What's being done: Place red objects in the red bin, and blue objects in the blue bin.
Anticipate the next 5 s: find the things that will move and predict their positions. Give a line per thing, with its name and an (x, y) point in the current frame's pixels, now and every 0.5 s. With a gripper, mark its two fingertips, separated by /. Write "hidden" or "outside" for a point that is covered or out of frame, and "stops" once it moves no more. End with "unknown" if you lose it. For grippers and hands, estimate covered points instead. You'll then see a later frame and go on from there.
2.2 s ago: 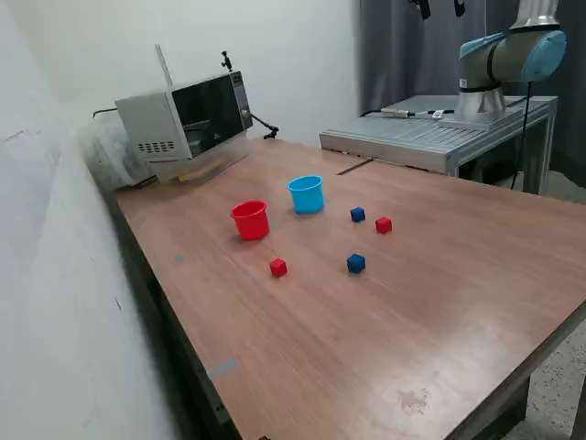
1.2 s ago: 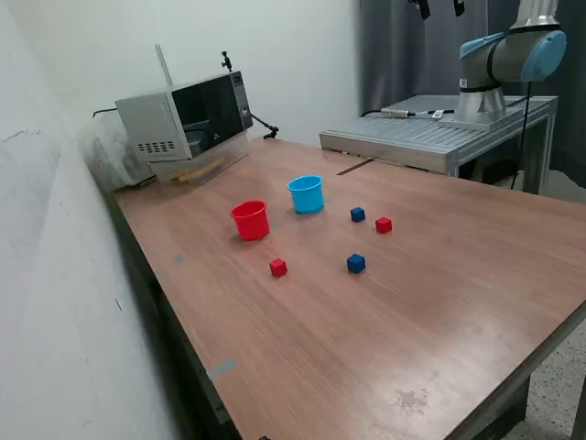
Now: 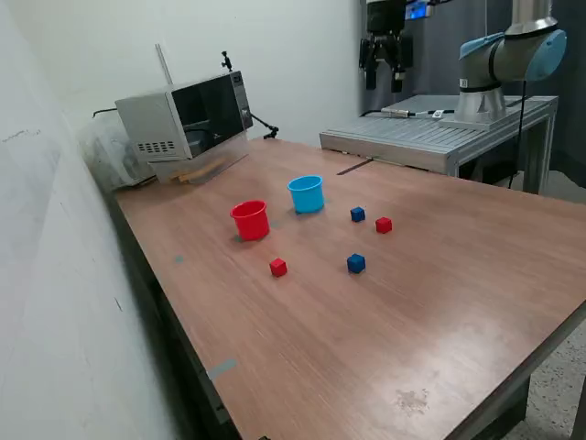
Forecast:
blue cube: (357, 214) (357, 214) (357, 214) (357, 214) (357, 214) (357, 214) (355, 208) (342, 181) hidden hidden hidden
gripper: (372, 88)/(396, 90) (368, 153)/(389, 161) (361, 182)/(380, 193) (354, 194)/(370, 207) (352, 199)/(368, 212) (355, 210)/(362, 215) (357, 215)/(357, 215) (344, 178)/(344, 178) (319, 163)/(319, 163) (313, 161)/(313, 161) (318, 147)/(333, 155)

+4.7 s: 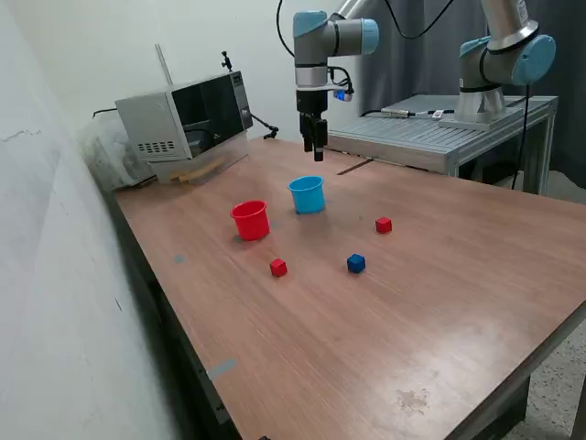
gripper: (309, 152)/(319, 161) (336, 137)/(357, 144) (385, 120)/(424, 123) (365, 160)/(406, 166) (340, 220)/(372, 233) (353, 235)/(388, 249) (353, 244)/(389, 258) (346, 246)/(382, 261) (345, 250)/(380, 265) (358, 265)/(358, 265) (352, 262)/(352, 262)

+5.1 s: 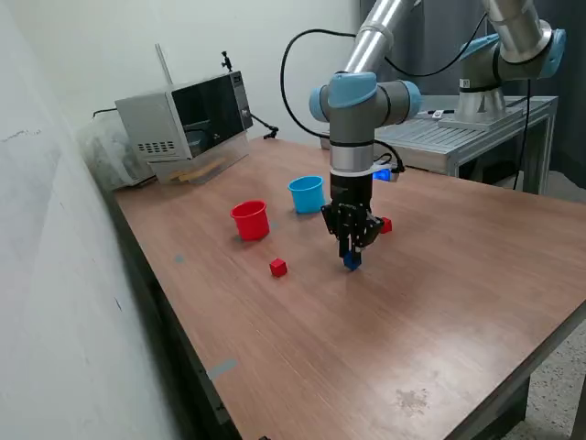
blue cube: (352, 261) (345, 182) (319, 161) (310, 162) hidden hidden hidden hidden hidden hidden hidden
gripper: (351, 259)/(351, 259) (343, 182)/(343, 182) (315, 158)/(315, 158) (308, 164)/(308, 164) (305, 162)/(313, 168) (317, 148)/(334, 156) (356, 141)/(385, 147) (382, 152)/(417, 158) (373, 193)/(404, 203) (360, 211)/(387, 223) (360, 212)/(386, 223)

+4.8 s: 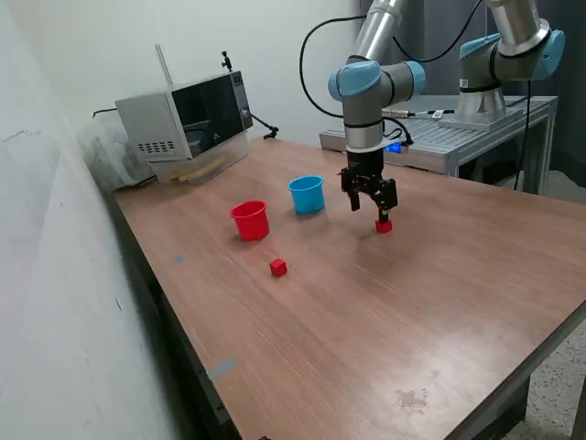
red cube: (384, 225) (384, 225) (384, 225) (377, 199) (370, 173) (350, 162) (311, 173) (272, 184) (248, 191) hidden hidden
gripper: (358, 211)/(384, 223) (364, 212)/(391, 224) (369, 214)/(397, 225) (385, 226)/(385, 226) (378, 197)/(378, 197) (341, 151)/(341, 151) (270, 170)/(270, 170) (254, 190)/(254, 190) (249, 193)/(249, 193) (246, 178)/(254, 190) (270, 125)/(286, 131)

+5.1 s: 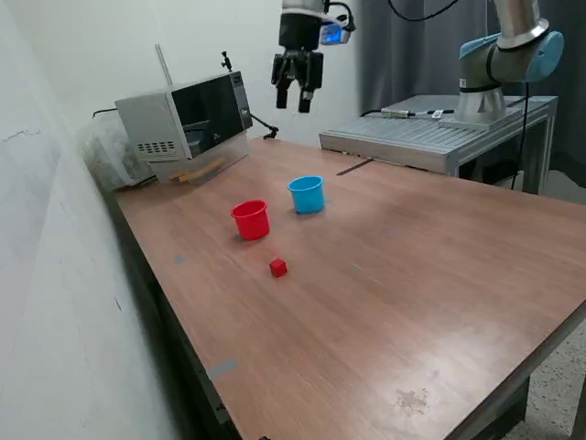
red cube: (278, 268) (278, 268) (278, 268) (278, 268) (278, 268) (278, 268) (277, 264) (274, 259) (267, 214) (249, 177) (247, 186)
gripper: (280, 111)/(301, 115) (306, 100)/(337, 102) (285, 187)/(313, 197) (280, 231)/(305, 246) (275, 246)/(298, 263) (265, 251)/(286, 269) (273, 266)/(281, 272) (278, 270)/(278, 270) (272, 214)/(272, 214) (250, 182)/(250, 182) (248, 193)/(248, 193)

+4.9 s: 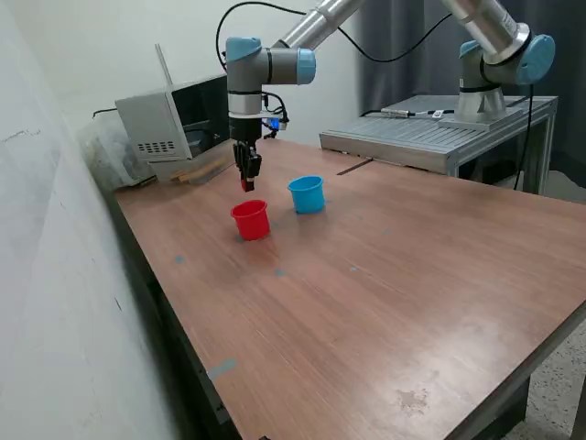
gripper: (247, 189)/(247, 189) (249, 201)/(249, 201) (249, 202)/(249, 202) (245, 188)/(257, 200) (285, 118)/(306, 124) (378, 36)/(411, 34) (440, 10)/(480, 5) (454, 15)/(493, 11) (449, 17)/(487, 13) stops

